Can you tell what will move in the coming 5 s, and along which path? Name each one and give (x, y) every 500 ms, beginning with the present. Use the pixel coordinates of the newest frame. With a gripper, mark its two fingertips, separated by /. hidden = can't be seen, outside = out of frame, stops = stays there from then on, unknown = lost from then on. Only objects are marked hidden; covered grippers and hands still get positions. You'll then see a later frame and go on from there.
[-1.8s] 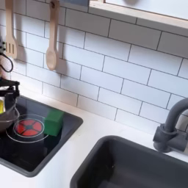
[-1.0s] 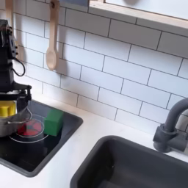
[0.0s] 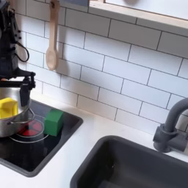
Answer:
gripper: (0, 101)/(25, 101) (0, 93)/(25, 93) (4, 99)/(30, 99) (12, 108)/(39, 108) (22, 118)/(50, 118) (27, 119)/(54, 120) (32, 120)/(58, 121) (37, 120)/(62, 121) (42, 120)/(66, 121) (47, 121)/(70, 121) (48, 121)/(71, 121)

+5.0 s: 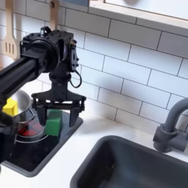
green block: (54, 123) (54, 123) (57, 123) (57, 122) (49, 114) (27, 110) (8, 108) hidden hidden hidden hidden
gripper: (48, 121)/(71, 121) (48, 122)/(69, 123) (53, 123)/(64, 123) (55, 123)/(66, 123) (48, 108)/(60, 108) (26, 107)/(40, 107) (1, 105)/(15, 105) outside outside outside outside

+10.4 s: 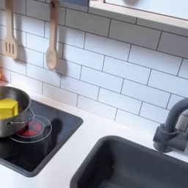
steel pot: (13, 112) (13, 112) (13, 112) (13, 112) (13, 112) (13, 112) (14, 113) (18, 116) (22, 120) (24, 122) (26, 123)
yellow pentagonal block: (8, 109) (8, 109) (8, 109) (8, 109) (8, 109) (8, 109) (9, 110) (15, 114) (22, 118) (26, 120) (28, 120)
gripper: outside outside outside outside/(8, 107) outside/(7, 111) outside/(7, 115) outside/(19, 118) (5, 119)/(29, 119) (13, 124)/(37, 124) (20, 127)/(44, 128) (20, 124)/(44, 124)

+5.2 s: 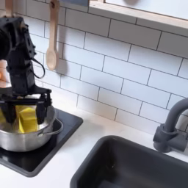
gripper: (17, 118)/(41, 117) (11, 110)/(36, 109) outside/(25, 97) outside/(7, 91) outside outside outside outside outside outside outside

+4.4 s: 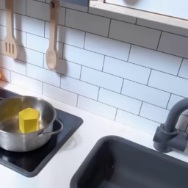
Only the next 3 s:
gripper: outside outside outside outside/(6, 115) outside/(17, 121) outside/(16, 120) outside/(13, 119)

